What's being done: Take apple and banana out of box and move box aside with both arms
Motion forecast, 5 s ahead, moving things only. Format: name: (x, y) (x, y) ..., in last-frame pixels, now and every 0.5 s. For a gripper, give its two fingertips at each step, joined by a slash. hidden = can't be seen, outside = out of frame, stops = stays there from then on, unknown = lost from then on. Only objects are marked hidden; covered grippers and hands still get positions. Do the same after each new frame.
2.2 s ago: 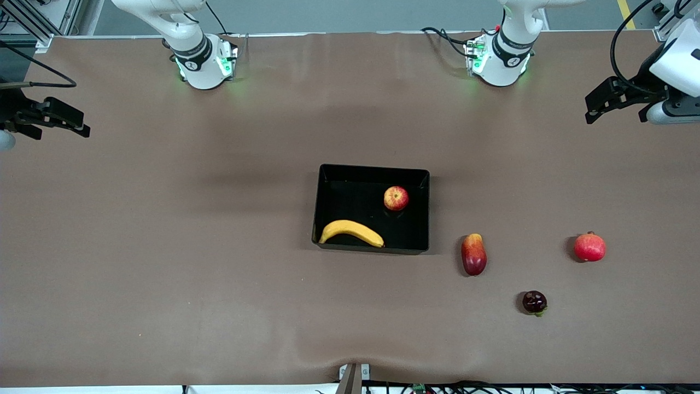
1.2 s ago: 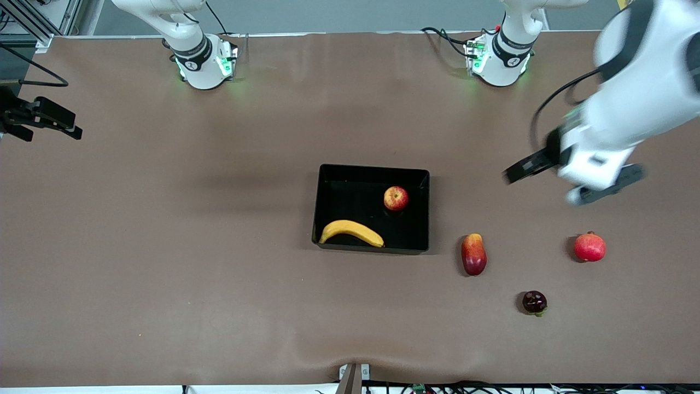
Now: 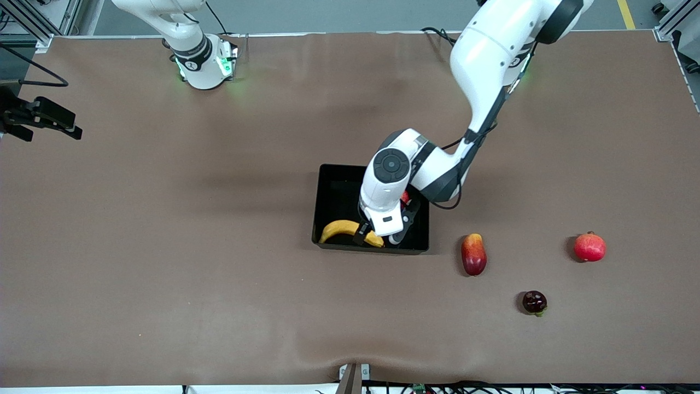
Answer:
yellow banana: (352, 231) (352, 230) (352, 230) (353, 229) (357, 222) (409, 220) (478, 220) (518, 215) (519, 221) (511, 230) (511, 232)
robot's left gripper: (360, 238)/(374, 213) (349, 237)/(363, 213) (346, 234)/(359, 212) (350, 232)/(356, 223) (353, 226)/(359, 215) (395, 220)/(404, 208) (470, 223)/(479, 212) (528, 218)/(539, 210) (515, 223)/(526, 218) (510, 235)/(528, 226) (470, 208)/(502, 200)

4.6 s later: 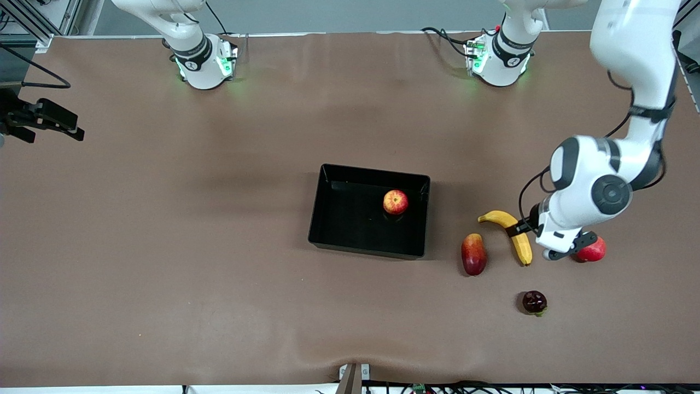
red-yellow apple: (395, 202) (395, 202) hidden hidden hidden (463, 218) (524, 219) (550, 220) (556, 223) (557, 228) (558, 230)
robot's left gripper: (511, 231)/(534, 220) (442, 202)/(475, 194) (384, 201)/(413, 193) (382, 206)/(410, 198) (382, 209)/(402, 201) (423, 221)/(446, 209) (526, 228)/(551, 218) (548, 220)/(571, 211) (545, 229)/(568, 223) (548, 235)/(573, 230) (574, 232)/(611, 226)
robot's right gripper: (35, 138)/(81, 136) (35, 138)/(81, 136) (36, 139)/(81, 137) (36, 139)/(82, 137) (36, 139)/(82, 137) (36, 139)/(82, 137) (56, 150)/(99, 147) (129, 188)/(162, 182) (191, 210)/(224, 201) (268, 207)/(300, 203) (303, 201)/(333, 200)

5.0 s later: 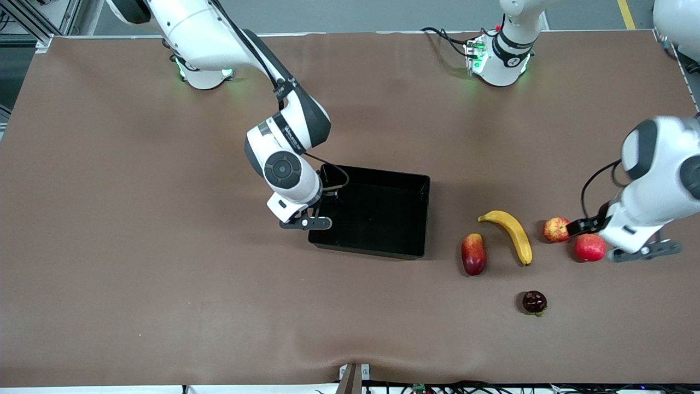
black plastic box: (370, 211) (370, 211) (371, 210) (343, 222) (267, 230) (187, 232) (143, 229) stops
robot's left gripper: (573, 234)/(609, 227) (610, 199)/(652, 188) (621, 166)/(668, 155) (609, 155)/(657, 148) (597, 137)/(644, 131) (594, 127)/(641, 122) (613, 113)/(661, 105) (619, 102)/(667, 95) (614, 106)/(661, 99) (614, 106)/(661, 99) (612, 111)/(659, 104)
robot's right gripper: (303, 201)/(333, 200) (303, 205)/(330, 206) (318, 205)/(322, 205) (294, 212)/(295, 212) (214, 221)/(214, 221) (136, 224)/(136, 224) (91, 220)/(92, 220) (97, 222)/(99, 222) (73, 231)/(95, 229) (69, 218)/(105, 212) (78, 167)/(117, 164)

